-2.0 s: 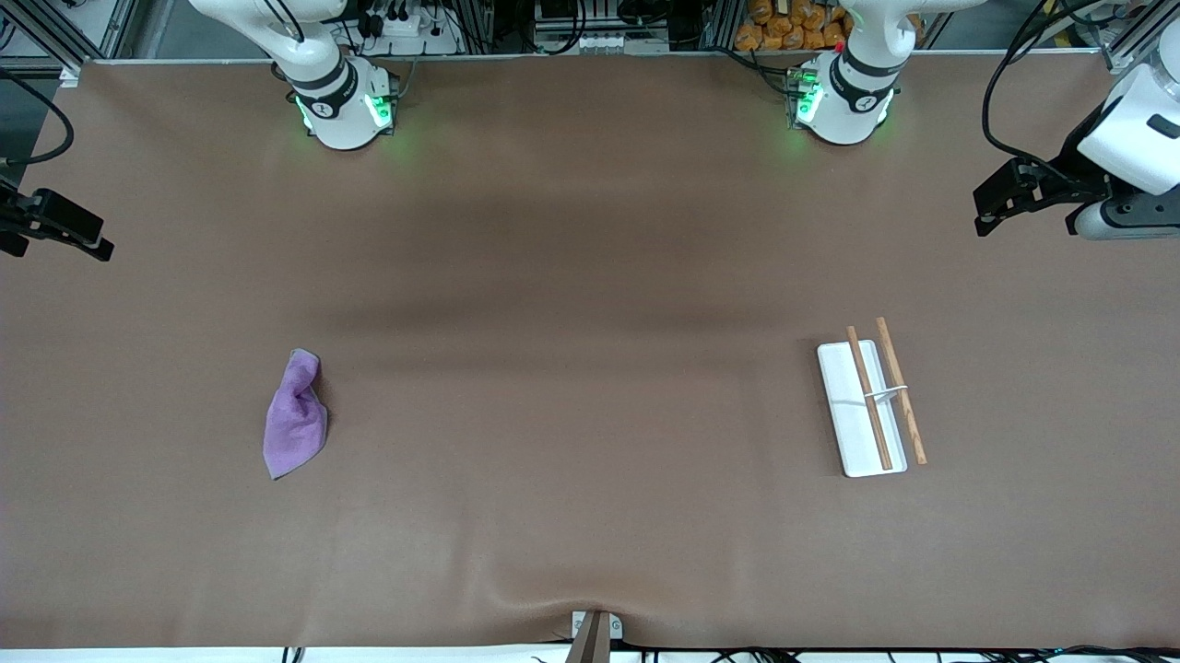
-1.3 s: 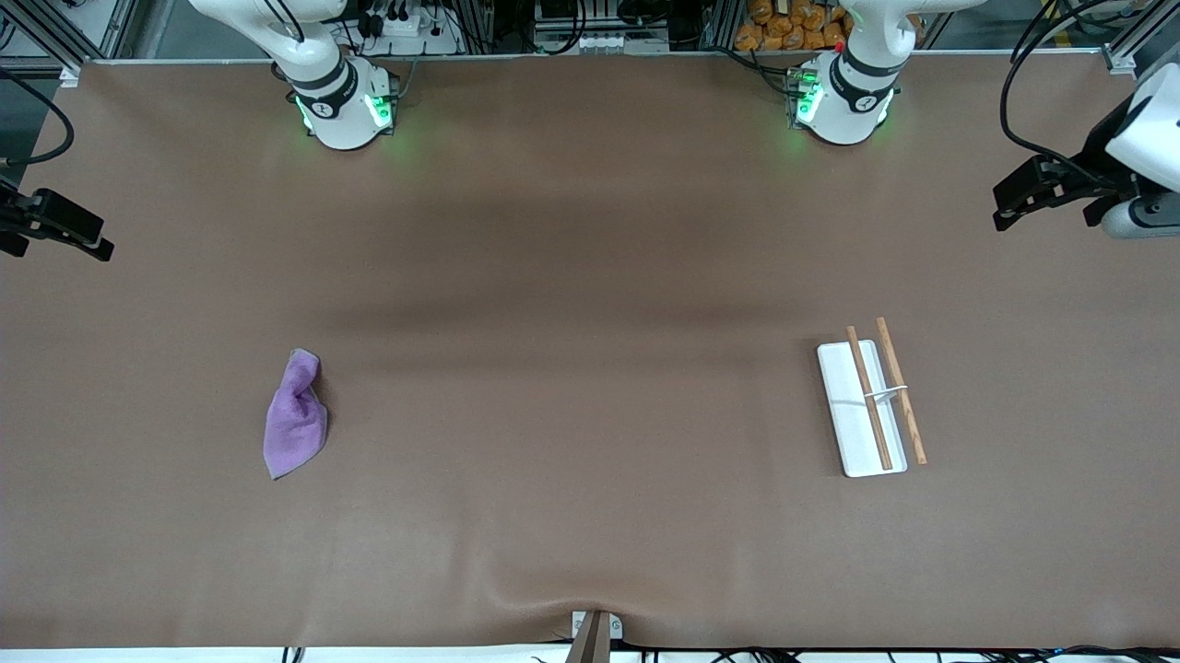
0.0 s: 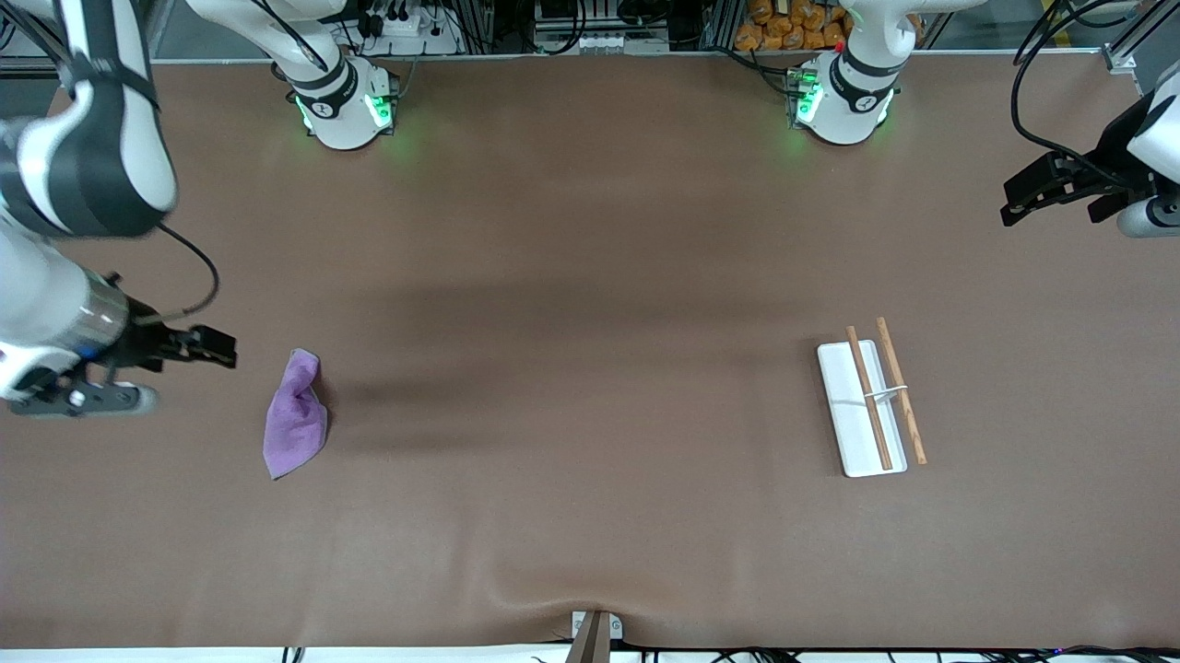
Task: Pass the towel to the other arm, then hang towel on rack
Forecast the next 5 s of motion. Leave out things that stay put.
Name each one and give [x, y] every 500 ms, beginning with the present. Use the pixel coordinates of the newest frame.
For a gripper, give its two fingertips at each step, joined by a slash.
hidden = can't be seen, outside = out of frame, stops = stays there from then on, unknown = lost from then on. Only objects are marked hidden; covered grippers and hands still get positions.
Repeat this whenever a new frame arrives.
purple towel: [295, 418] [295, 418] [295, 418] [296, 418] [302, 421] [346, 432] [448, 413] [551, 355] [602, 316] [655, 297] [679, 292]
robot's left gripper: [1007, 220]/[1087, 216] [1006, 222]/[1086, 218] [1006, 222]/[1086, 218] [1005, 223]/[1084, 219] [1002, 224]/[1081, 221] [1000, 225]/[1079, 221] [998, 226]/[1077, 222] [969, 239]/[1047, 238] [896, 280]/[968, 277] [821, 343]/[876, 337] [762, 366]/[810, 345]
robot's right gripper: [163, 364]/[231, 361] [231, 391]/[288, 388] [260, 400]/[311, 397] [279, 399]/[314, 398] [300, 403]/[301, 403] [325, 413]/[327, 413] [425, 387]/[426, 386] [531, 344]/[531, 342] [570, 296]/[570, 294] [650, 273]/[651, 272] [665, 275]/[665, 274]

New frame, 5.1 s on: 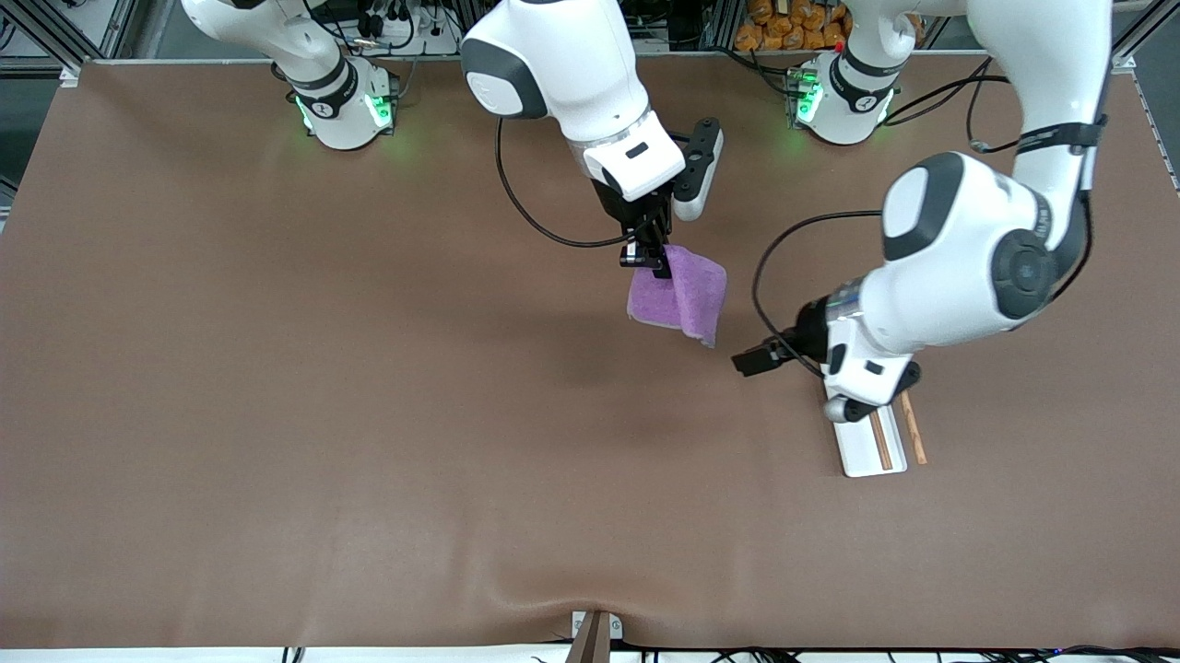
robot's left gripper: [738, 363]/[785, 338] [712, 361]/[752, 322] [701, 360]/[738, 317] [694, 356]/[731, 313] [691, 347]/[716, 318] [687, 347]/[712, 317] [684, 347]/[709, 317] [679, 351]/[706, 323] [675, 348]/[698, 323] [679, 344]/[692, 329] [684, 335]/[684, 335]

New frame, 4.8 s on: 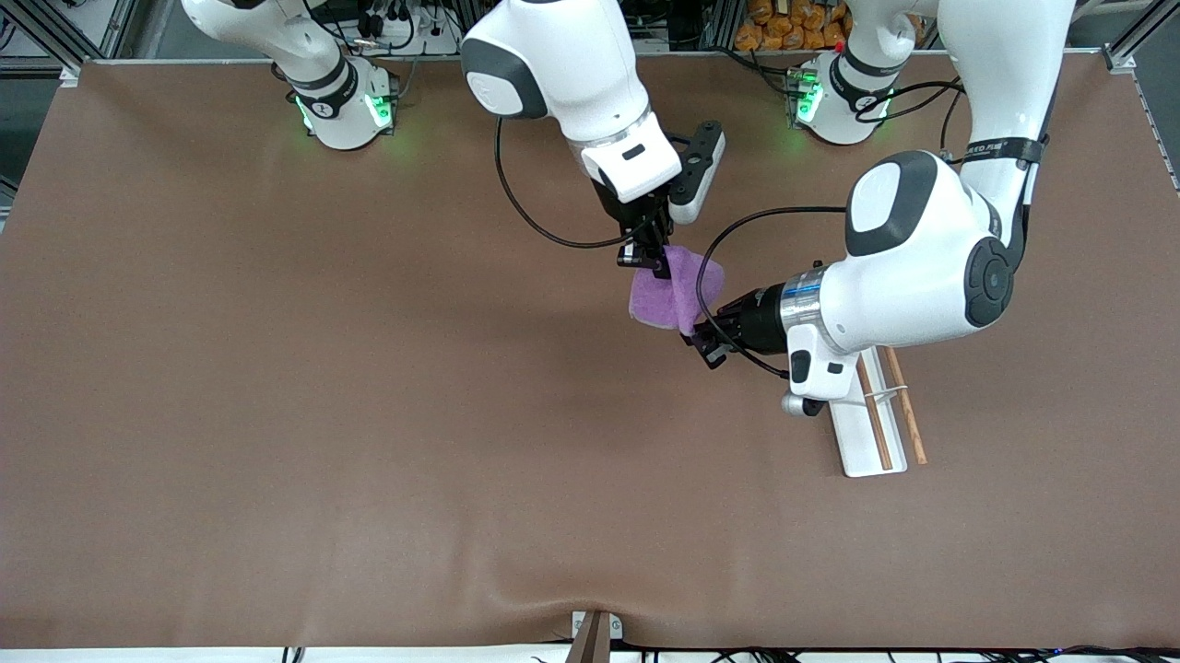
purple towel: [675, 291] [680, 292] [700, 301] [816, 365] [806, 354] [754, 329] [784, 350] [821, 371] [864, 386] [876, 382] [887, 383]
robot's left gripper: [684, 337]/[686, 335] [713, 335]/[713, 335] [777, 339]/[777, 338] [813, 339]/[814, 338] [816, 327]/[816, 327] [824, 322]/[824, 322] [842, 337]/[843, 337] [872, 354]/[873, 354] [923, 366]/[923, 366] [950, 364]/[951, 363] [970, 360]/[971, 360]
robot's right gripper: [665, 275]/[665, 274] [665, 275]/[665, 274] [666, 276]/[666, 275] [656, 292]/[668, 264] [642, 303]/[665, 252] [541, 354]/[586, 308] [446, 359]/[510, 336] [336, 356]/[408, 344] [286, 325]/[360, 318] [262, 332]/[335, 325] [240, 336]/[315, 328]

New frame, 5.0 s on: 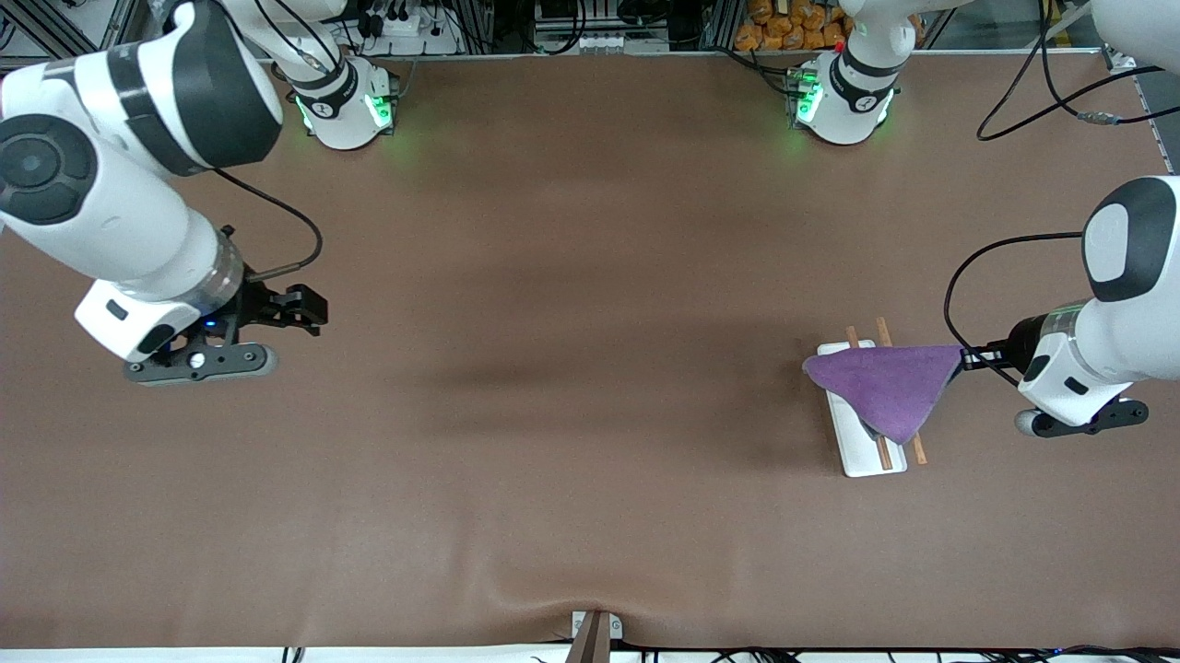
robot's left gripper: [970, 360]/[971, 360] [989, 357]/[989, 357] [1002, 357]/[1003, 357] [1003, 357]/[1009, 357] [997, 361]/[1046, 355] [1043, 350]/[1116, 349] [1063, 308]/[1148, 309] [1067, 277]/[1155, 278] [1042, 256]/[1131, 258] [1034, 236]/[1121, 238] [1022, 234]/[1108, 238]
robot's right gripper: [241, 336]/[315, 328] [151, 302]/[227, 295] [87, 228]/[167, 226] [66, 197]/[144, 200] [58, 200]/[132, 204] [40, 211]/[118, 208] [31, 205]/[109, 203] [32, 199]/[110, 197] [23, 201]/[102, 200] stops

